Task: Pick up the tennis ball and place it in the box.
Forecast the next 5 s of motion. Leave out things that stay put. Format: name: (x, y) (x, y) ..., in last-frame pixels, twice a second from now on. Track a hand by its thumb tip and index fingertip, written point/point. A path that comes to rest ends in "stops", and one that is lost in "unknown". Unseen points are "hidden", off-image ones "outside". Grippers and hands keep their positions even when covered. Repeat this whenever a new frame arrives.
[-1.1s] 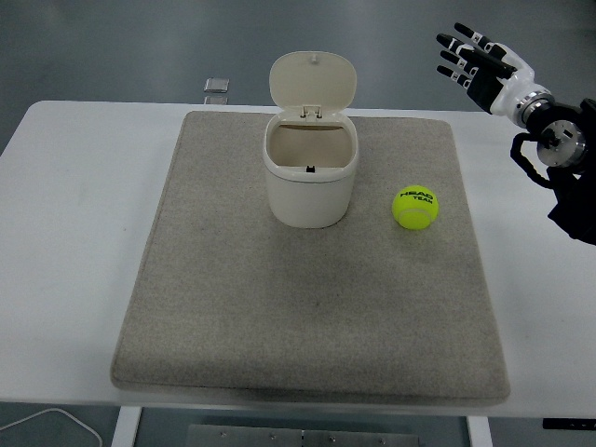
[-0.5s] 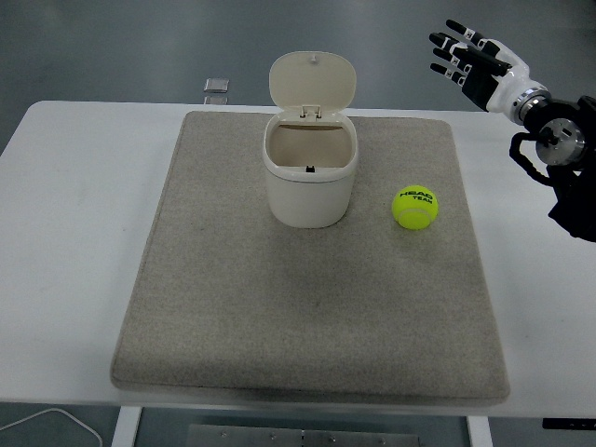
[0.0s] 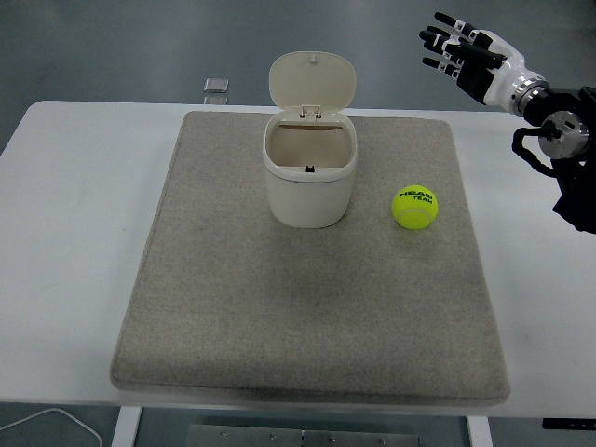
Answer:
yellow tennis ball: (415, 208) (415, 208) (415, 208) (415, 208) (415, 208) (415, 208) (415, 208) (415, 208) (416, 208) (419, 199) (419, 162)
black and white robot hand: (445, 47)/(435, 15) (445, 40)/(433, 6) (430, 47)/(428, 7) (426, 84)/(420, 31) (434, 160)/(409, 102) (432, 209)/(401, 153) (422, 226)/(393, 172) (412, 229)/(384, 179) (415, 230)/(389, 190) (415, 221)/(393, 186) (416, 184)/(392, 147)

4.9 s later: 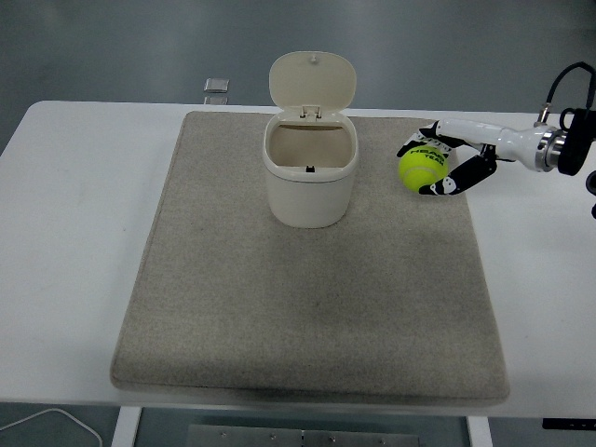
yellow tennis ball: (424, 170) (402, 135) (308, 133) (300, 127) (311, 124) (318, 126) (319, 131) (320, 169) (327, 169) stops
black and white robot hand: (419, 191)/(398, 155) (402, 161)/(370, 120) (312, 162)/(273, 121) (303, 154)/(266, 115) (312, 151)/(279, 114) (319, 153)/(287, 115) (322, 154)/(282, 104) (334, 162)/(289, 107) (390, 161)/(354, 107) (413, 84)/(412, 42) (458, 38)/(454, 4)

